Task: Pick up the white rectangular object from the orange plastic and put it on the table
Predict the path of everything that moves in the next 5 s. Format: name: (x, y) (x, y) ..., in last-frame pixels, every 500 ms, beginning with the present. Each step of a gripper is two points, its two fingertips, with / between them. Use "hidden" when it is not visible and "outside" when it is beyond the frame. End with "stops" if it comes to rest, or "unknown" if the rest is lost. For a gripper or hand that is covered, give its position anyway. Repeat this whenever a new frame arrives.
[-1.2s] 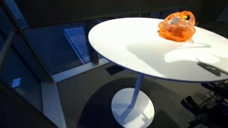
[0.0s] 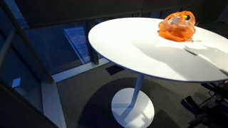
white rectangular object: (173, 28) (173, 28) (173, 28) (173, 28) (173, 29) (173, 29) (174, 28) (174, 26) (174, 23) (174, 8) (172, 1)
black robot gripper: outside (187, 7)/(207, 7) (185, 11)/(204, 11) (181, 14)/(199, 14) (178, 15)/(194, 16) (176, 16)/(189, 17) (175, 18)/(184, 18) (174, 16)/(182, 17) (173, 15)/(180, 15) outside outside

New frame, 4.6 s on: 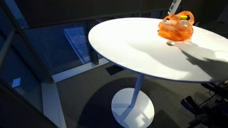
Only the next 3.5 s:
white rectangular object: (175, 5) (171, 0) (173, 1) (174, 18) (174, 26) (173, 29) stops

